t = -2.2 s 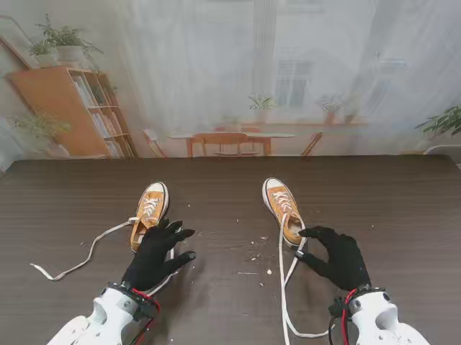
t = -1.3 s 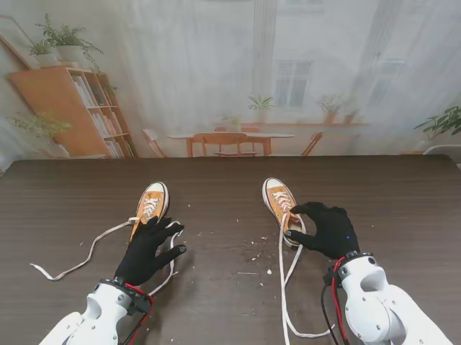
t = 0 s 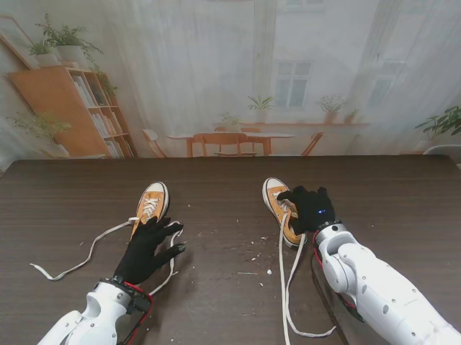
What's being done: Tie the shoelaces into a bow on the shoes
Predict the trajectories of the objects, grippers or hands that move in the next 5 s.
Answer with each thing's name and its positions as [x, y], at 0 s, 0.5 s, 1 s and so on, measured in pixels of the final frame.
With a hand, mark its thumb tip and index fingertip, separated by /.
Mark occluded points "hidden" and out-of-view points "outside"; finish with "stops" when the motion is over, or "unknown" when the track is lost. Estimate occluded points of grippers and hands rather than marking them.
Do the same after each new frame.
orange canvas sneaker: [283, 212] [279, 212] [259, 218] [236, 226] [239, 227] [245, 226] stops
white shoelace: [291, 266] [290, 265] [274, 266] [256, 268] [255, 269] [258, 268] [259, 267] stops
right hand: [292, 224]/[277, 198] [289, 221]/[275, 202] [268, 229]/[258, 215] [246, 240]/[237, 225] [248, 241]/[240, 226] [251, 240]/[243, 222] [257, 237]/[254, 215] [266, 240]/[273, 221] [266, 244]/[275, 233] [263, 243]/[271, 238] [267, 235]/[272, 230]

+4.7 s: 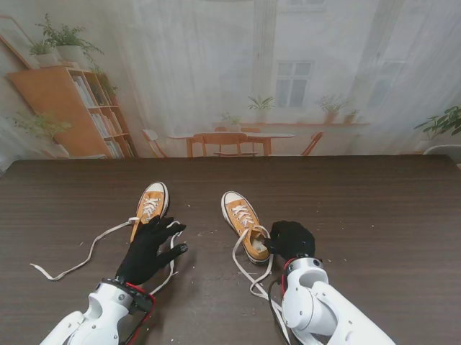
white shoelace: [261, 266] [262, 264] [267, 259] [268, 258] stops
left hand: [187, 247]/[184, 226] [186, 247]/[184, 226] [187, 248]/[185, 227] [191, 249]/[190, 229] [196, 250]/[195, 231] [225, 256]/[216, 237] [237, 257]/[227, 239] [239, 253]/[232, 235] [237, 249]/[236, 237] [233, 248]/[235, 237] [228, 244]/[229, 227]
right hand: [265, 242]/[272, 236] [269, 230]/[272, 225] [277, 217]/[280, 216] [277, 221]/[279, 222] [276, 226]/[279, 229] [280, 226]/[284, 230] [280, 228]/[283, 232] [279, 230]/[284, 234] [279, 231]/[283, 236] stops

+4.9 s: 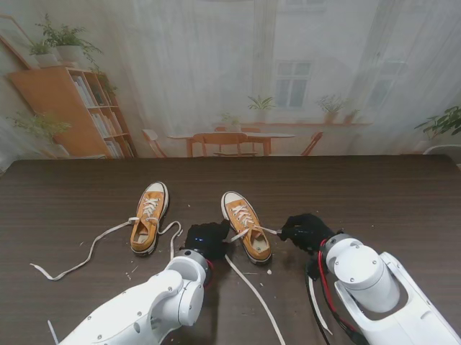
white shoelace: [270, 254] [271, 256] [271, 255] [271, 254] [272, 252] [270, 250] [269, 249] [269, 248] [264, 244] [253, 236] [243, 227]
left hand: [227, 244]/[228, 226] [232, 247]/[233, 234] [235, 244]/[236, 234] [236, 236]/[235, 226] [237, 227]/[234, 217] [234, 221]/[231, 214] [236, 226]/[232, 214] [236, 226]/[236, 214] [230, 216]/[232, 209] [221, 204]/[221, 198] [212, 191]/[209, 187]
right hand: [277, 232]/[282, 237] [277, 233]/[281, 238] [277, 234]/[281, 239] [278, 235]/[281, 240] [277, 235]/[281, 241] [276, 234]/[279, 240] [275, 234]/[279, 239] [275, 234]/[279, 240] [277, 232]/[280, 236] [282, 225]/[284, 225] [286, 218]/[288, 214]

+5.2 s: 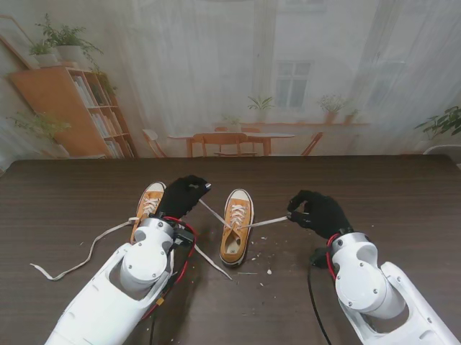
white shoelace: [239, 224] [242, 222] [245, 220] [246, 219] [246, 219] [246, 218] [244, 217] [241, 215] [236, 215] [230, 214] [228, 210]
left hand: [209, 186]/[205, 183] [227, 197]/[228, 188] [245, 208]/[250, 194] [259, 214]/[262, 199] [262, 209]/[260, 200] [258, 204]/[256, 197] [256, 206]/[254, 200] [253, 208]/[251, 203] [243, 208]/[242, 203] [221, 208]/[220, 203] [215, 198]/[216, 194]
right hand: [288, 216]/[290, 210] [277, 206]/[277, 199] [266, 196]/[265, 188] [258, 191]/[256, 183] [260, 204]/[258, 197] [273, 220]/[268, 213] [278, 214]/[269, 199] [271, 210]/[261, 180] [270, 207]/[262, 170] [264, 202]/[267, 167] [267, 190]/[272, 165]

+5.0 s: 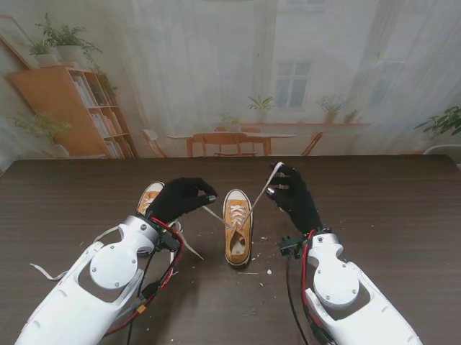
white shoelace: [228, 210] [229, 209] [232, 202] [236, 196] [241, 191] [247, 191] [250, 193] [249, 200] stops
left hand: [215, 198]/[216, 194] [216, 188]/[218, 184] [227, 162]/[229, 159] [243, 144]/[247, 142] [259, 126]/[266, 127] [282, 122]/[287, 123] [283, 134]/[287, 135] [273, 145]/[277, 142] [264, 155]/[268, 149] [241, 144]/[245, 134] [221, 189]/[228, 172]
right hand: [267, 190]/[272, 165] [258, 192]/[268, 174] [252, 182]/[259, 175] [246, 185]/[249, 177] [240, 190]/[240, 179] [236, 194]/[240, 183] [236, 196]/[241, 185] [236, 196]/[242, 186] [237, 197]/[243, 186] [241, 193]/[246, 183] [239, 191]/[244, 182]

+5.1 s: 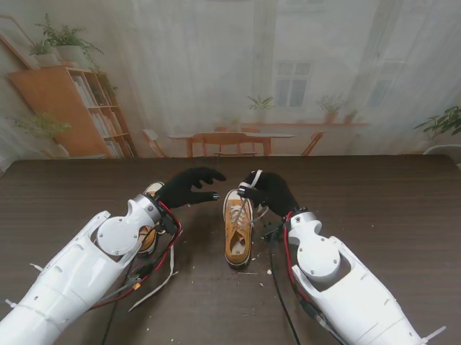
white shoelace: [248, 203] [248, 203] [246, 203] [245, 201] [240, 200] [235, 198] [237, 210] [241, 213] stops
left hand: [218, 196]/[225, 178] [234, 204]/[238, 184] [240, 200]/[241, 183] [232, 191]/[234, 183] [222, 187]/[224, 180] [211, 184]/[212, 177] [220, 214]/[222, 206] [235, 229]/[236, 217] [219, 250]/[218, 235] [223, 229]/[221, 216] [228, 206]/[223, 197]
right hand: [239, 190]/[244, 182] [238, 190]/[244, 182] [237, 191]/[243, 183] [236, 191]/[242, 181] [236, 183]/[241, 178] [237, 174]/[241, 173] [236, 178]/[241, 175] [236, 178]/[240, 174] [236, 177]/[240, 173] [234, 179]/[239, 175] [233, 182]/[237, 176]

